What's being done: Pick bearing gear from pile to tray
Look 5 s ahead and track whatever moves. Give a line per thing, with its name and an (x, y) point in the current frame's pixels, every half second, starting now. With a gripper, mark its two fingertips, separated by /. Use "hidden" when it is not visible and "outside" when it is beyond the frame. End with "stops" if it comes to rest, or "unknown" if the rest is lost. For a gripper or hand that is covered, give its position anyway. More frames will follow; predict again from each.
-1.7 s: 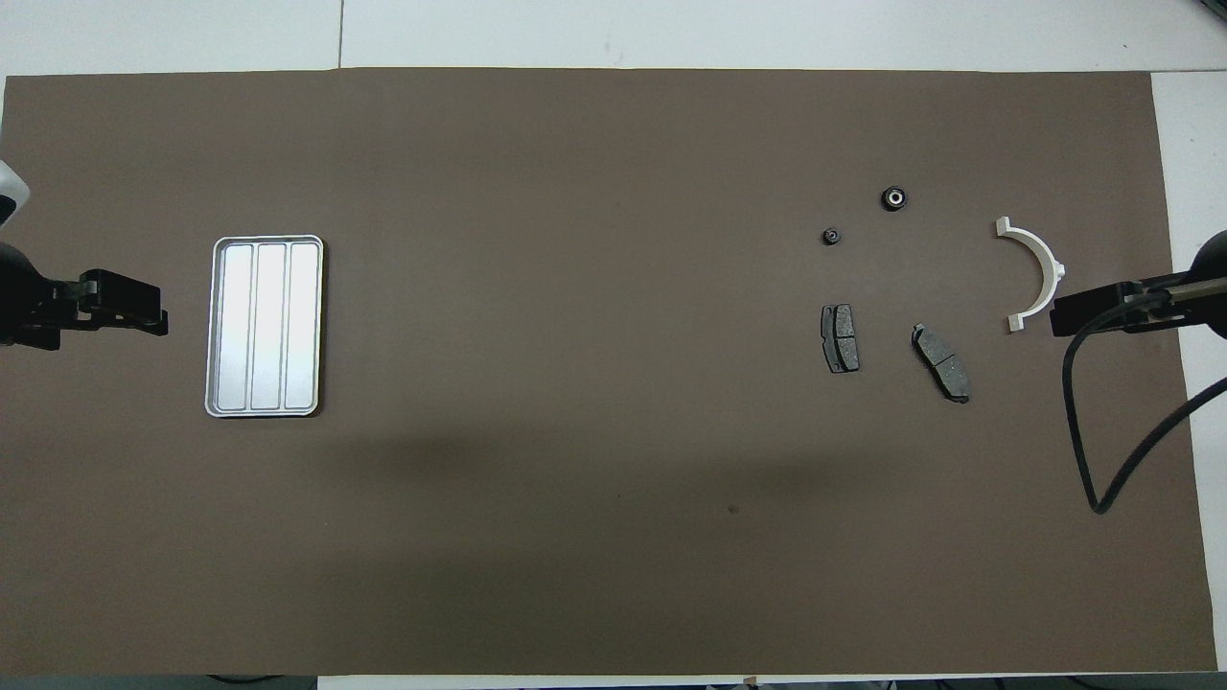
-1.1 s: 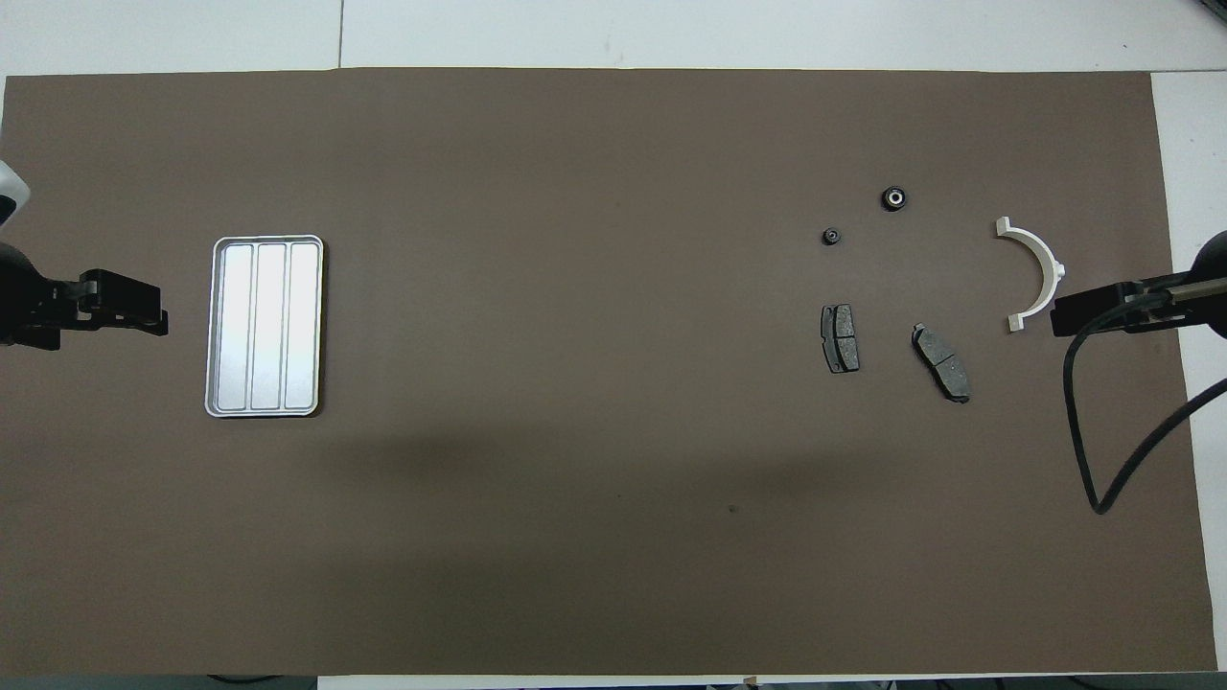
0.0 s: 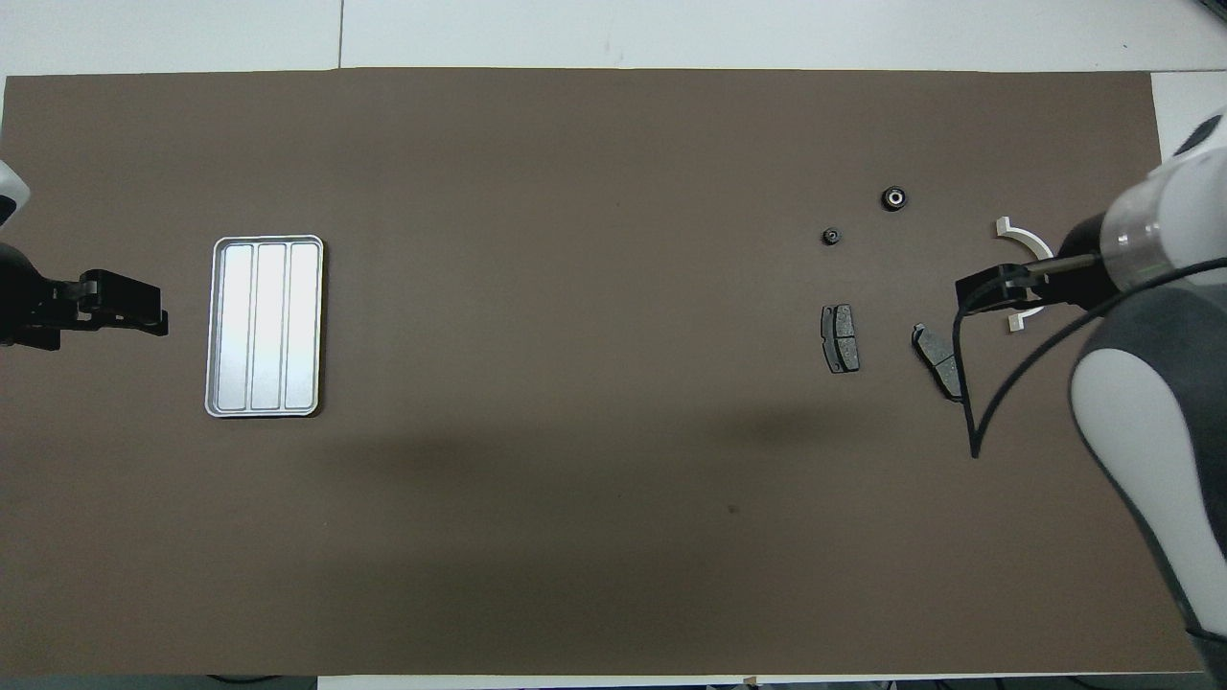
robot's right gripper: (1061, 290)/(964, 301) (924, 257)/(849, 256) (882, 248)/(816, 246) (869, 236)/(804, 235) (869, 232)/(810, 228) (846, 234)/(815, 229) (836, 232)/(820, 230) (856, 241)/(839, 239) (847, 254)/(824, 252) (612, 321)/(591, 313) (577, 339)/(560, 331)

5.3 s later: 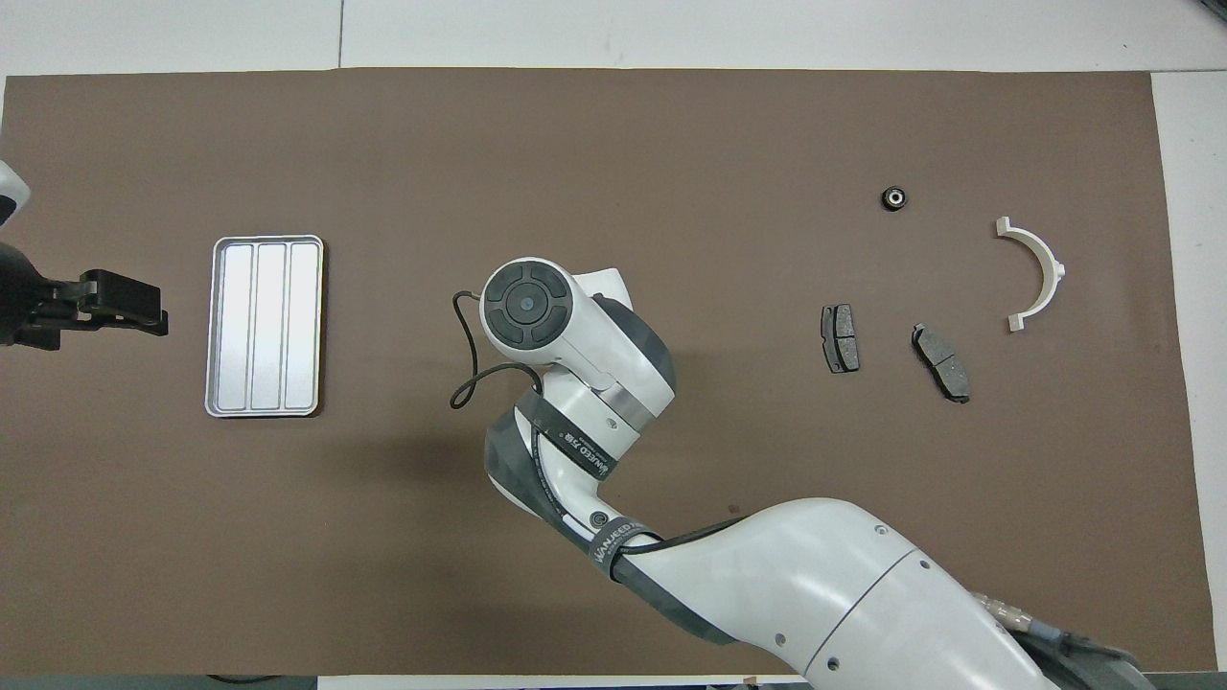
small black bearing gear: hidden hidden hidden (560, 343) (560, 343) hidden hidden hidden (405, 342) (286, 359) (260, 372)
robot's left gripper: (155, 322)/(52, 337) (155, 324)/(52, 339) (163, 328)/(60, 343) (397, 316)/(313, 347) (579, 315)/(519, 350) (581, 324)/(531, 356) (567, 334)/(539, 352) (539, 344)/(524, 352) (392, 341)/(374, 346) (255, 354)/(237, 355) (260, 365)/(243, 365)
robot's right gripper: (568, 340)/(553, 333) (574, 340)/(557, 332) (647, 305)/(587, 276) (909, 190)/(827, 185) (970, 196)/(896, 191) (937, 204)/(871, 200) (930, 203)/(866, 198) (923, 204)/(869, 199) (906, 199)/(883, 197) (925, 212)/(899, 211) (754, 289)/(721, 281)

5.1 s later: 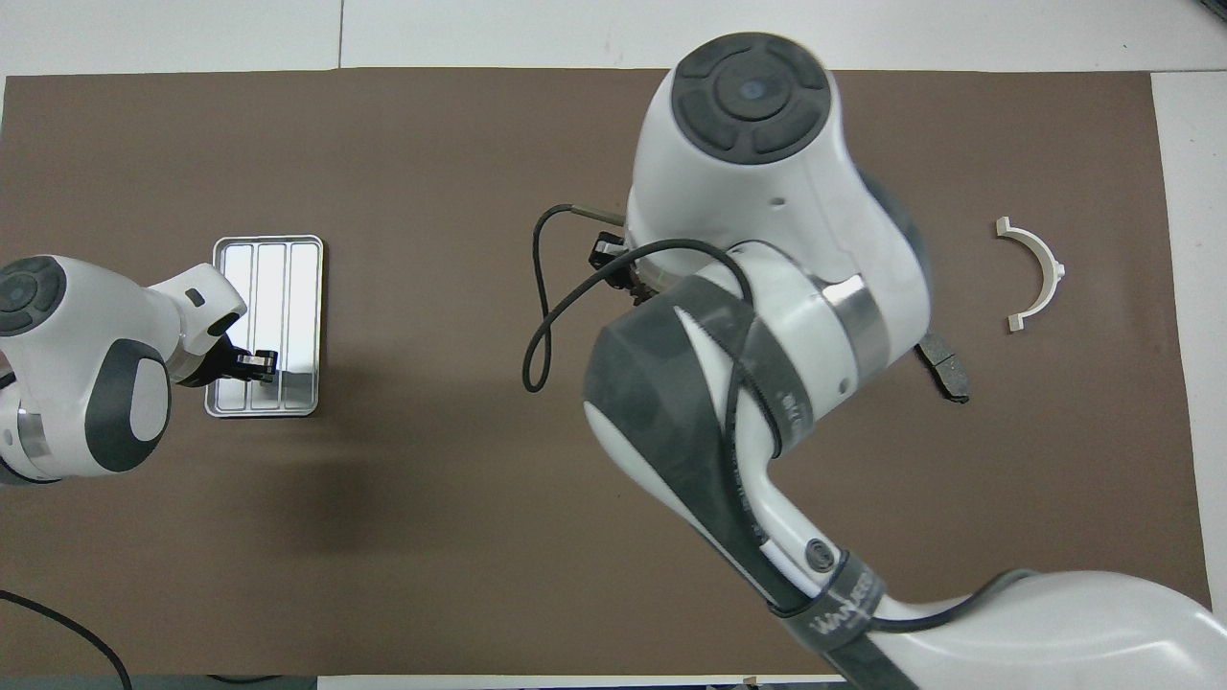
larger black bearing gear: hidden hidden hidden hidden (567, 343) (567, 343) hidden hidden hidden (441, 305) (324, 295)
robot's left gripper: (263, 370)/(246, 370) (273, 375)/(251, 375) (281, 347)/(212, 351) (294, 342)/(223, 346) (394, 332)/(323, 350) (577, 325)/(514, 355) (586, 314)/(528, 344) (593, 324)/(538, 354) (578, 330)/(552, 344) (492, 307)/(467, 318) (313, 283)/(287, 288)
robot's right gripper: (682, 307)/(651, 295) (596, 340)/(571, 328) (579, 346)/(557, 335) (598, 347)/(562, 328) (695, 263)/(630, 225) (738, 251)/(668, 220) (844, 207)/(766, 202) (970, 196)/(888, 211) (1100, 244)/(1001, 263) (1149, 294)/(1042, 310) (1146, 295)/(1040, 309)

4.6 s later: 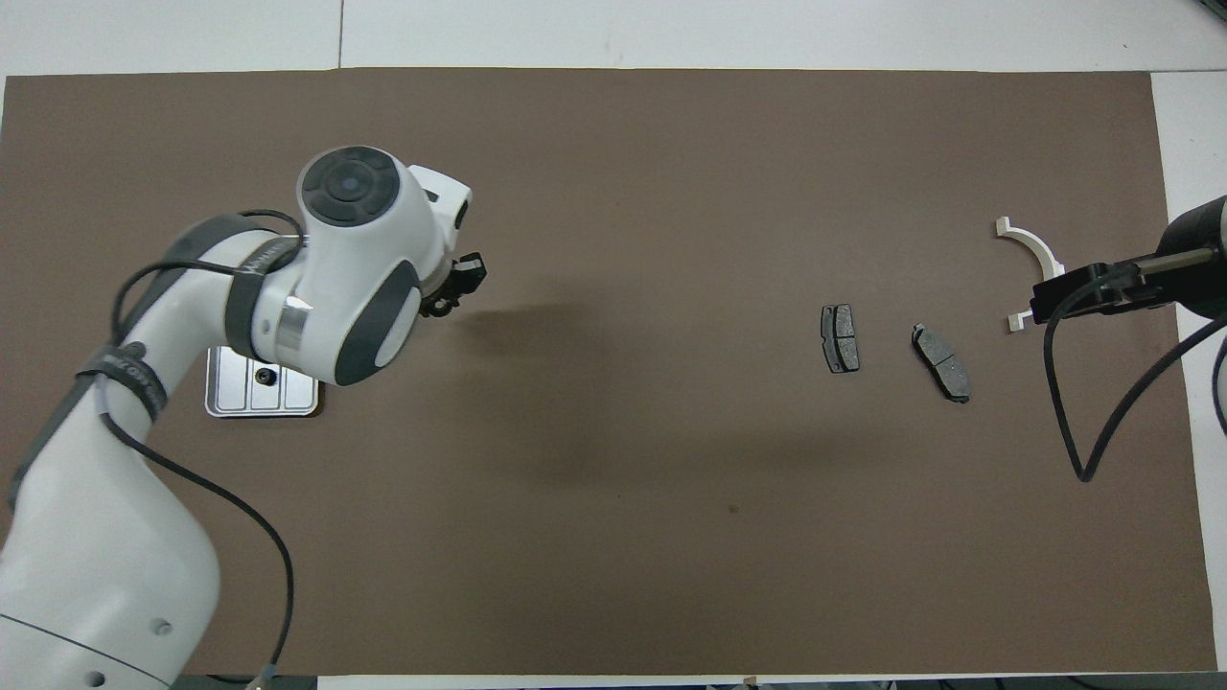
larger black bearing gear: (441, 305) (298, 293) (276, 301) (270, 309) stops
robot's left gripper: (455, 298)/(430, 308) (300, 284)/(274, 288) (274, 300)/(248, 302) (278, 304)/(253, 305) (283, 298)/(223, 301) (195, 304)/(109, 310) (170, 325)/(75, 332) (199, 317)/(106, 320) (191, 309)/(94, 311) (204, 309)/(107, 309) (199, 319)/(101, 320)
robot's right gripper: (1148, 296)/(1042, 310) (1146, 295)/(1040, 309) (1155, 280)/(1047, 294) (1158, 289)/(1050, 303) (1160, 295)/(1051, 308) (1165, 296)/(1056, 310) stops

